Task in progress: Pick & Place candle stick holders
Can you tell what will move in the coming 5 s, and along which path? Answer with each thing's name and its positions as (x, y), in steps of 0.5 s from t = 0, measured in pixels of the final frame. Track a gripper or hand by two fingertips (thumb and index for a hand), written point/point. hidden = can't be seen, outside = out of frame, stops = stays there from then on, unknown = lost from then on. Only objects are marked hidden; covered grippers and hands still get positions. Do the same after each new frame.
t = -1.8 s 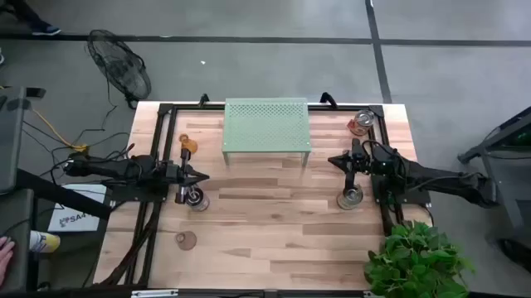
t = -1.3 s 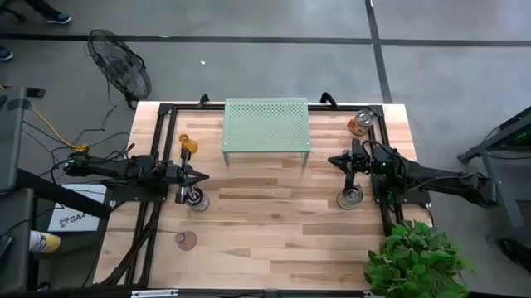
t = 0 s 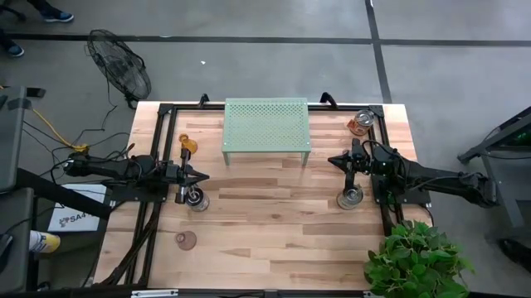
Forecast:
robot's right gripper: (327, 160)/(327, 160) (327, 160)/(327, 160) (327, 160)/(327, 160) (327, 160)/(327, 160) (328, 159)/(328, 159) (333, 143)/(333, 143) (345, 120)/(345, 120) (333, 102)/(333, 102) (330, 81)/(330, 81) (333, 79)/(333, 79) (332, 88)/(332, 88)

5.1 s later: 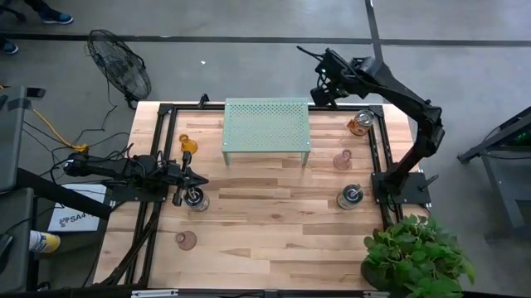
robot's right gripper: (334, 90)/(334, 90) (354, 98)/(354, 98) (363, 121)/(363, 121) (334, 144)/(334, 144) (329, 124)/(329, 124) (339, 124)/(339, 124) (349, 128)/(352, 128) (349, 122)/(361, 123) stops

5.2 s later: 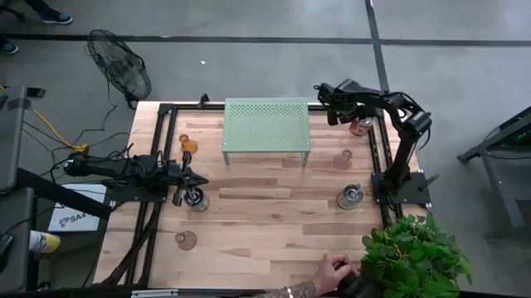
copper-tinted glass candle holder: (361, 123) (361, 123) (361, 123) (362, 124) (361, 125) (358, 121) (354, 118) (351, 114) (342, 110) (332, 106) (323, 104)
hand on the right: (355, 272)/(349, 262) (354, 272)/(348, 263) (354, 273)/(348, 264) (355, 274)/(349, 264) (358, 277)/(352, 267) (358, 283)/(354, 274) (358, 288)/(356, 281) (358, 294)/(358, 288) (344, 295)/(343, 290) (330, 296)/(328, 293) (322, 296)/(319, 294)
robot's right gripper: (351, 122)/(357, 121) (352, 123)/(355, 122) (351, 123)/(355, 122) (352, 123)/(353, 123) (352, 123)/(352, 123) (349, 125)/(349, 125) (350, 121)/(350, 121) (346, 109)/(346, 109) (332, 103)/(332, 103) (326, 100)/(326, 100) (320, 100)/(320, 100)

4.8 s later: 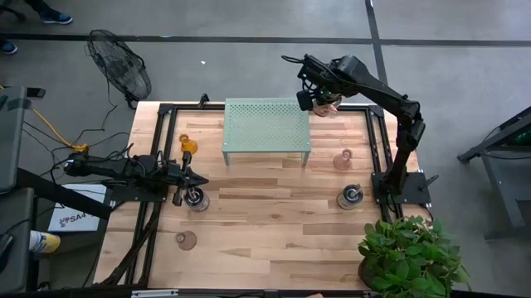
copper-tinted glass candle holder: (327, 103) (317, 104) (307, 105) (299, 105) (298, 106) (298, 107) (298, 107) (298, 107) (298, 107) hidden (298, 107)
robot's right gripper: (323, 99)/(323, 99) (309, 98)/(309, 98) (298, 96)/(298, 96) (295, 101)/(295, 101) (291, 103)/(292, 103) (288, 103)/(292, 101) (297, 99)/(303, 97) (300, 104)/(306, 102) (298, 107)/(304, 104) (310, 117)/(316, 114) (334, 136)/(340, 135)

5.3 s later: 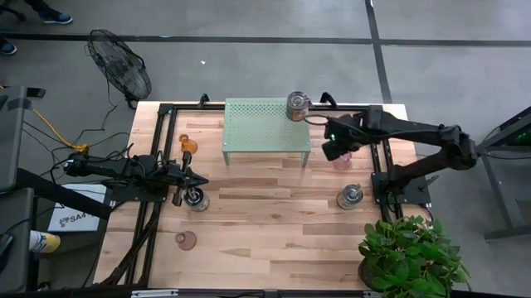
pink glass candle holder: (343, 160) (343, 160) (343, 160) (343, 160) (343, 160) (343, 159) (343, 158) (344, 154) (345, 148) hidden hidden
robot's right gripper: (341, 147)/(347, 144) (343, 158)/(348, 155) (337, 158)/(348, 153) (335, 160)/(345, 155) (339, 157)/(346, 153) (342, 159)/(345, 157) (344, 158)/(345, 157) (345, 158)/(347, 157) (349, 147)/(350, 146) (337, 139)/(338, 138) (318, 130)/(319, 128)

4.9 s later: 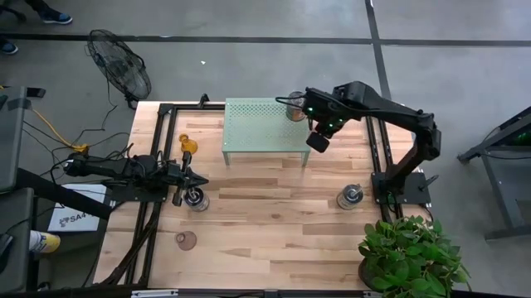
pink glass candle holder: hidden hidden hidden hidden (289, 138) (286, 137) (280, 135) (274, 132) (269, 130) stops
robot's left gripper: (208, 182)/(208, 182) (208, 182)/(208, 182) (208, 182)/(208, 182) (209, 180)/(209, 180) (206, 166)/(206, 166) (195, 144)/(195, 144) (215, 136)/(218, 141) (249, 116)/(255, 128) (261, 117)/(265, 129) (261, 113)/(266, 125) (265, 115)/(271, 127)
robot's right gripper: (322, 131)/(323, 130) (307, 130)/(308, 128) (306, 129)/(306, 128) (297, 137)/(297, 135) (295, 138)/(295, 136) (293, 136)/(293, 134) (284, 134)/(284, 133) (279, 130)/(279, 128) (274, 125)/(274, 123) (270, 125)/(270, 123) (268, 125)/(268, 124)

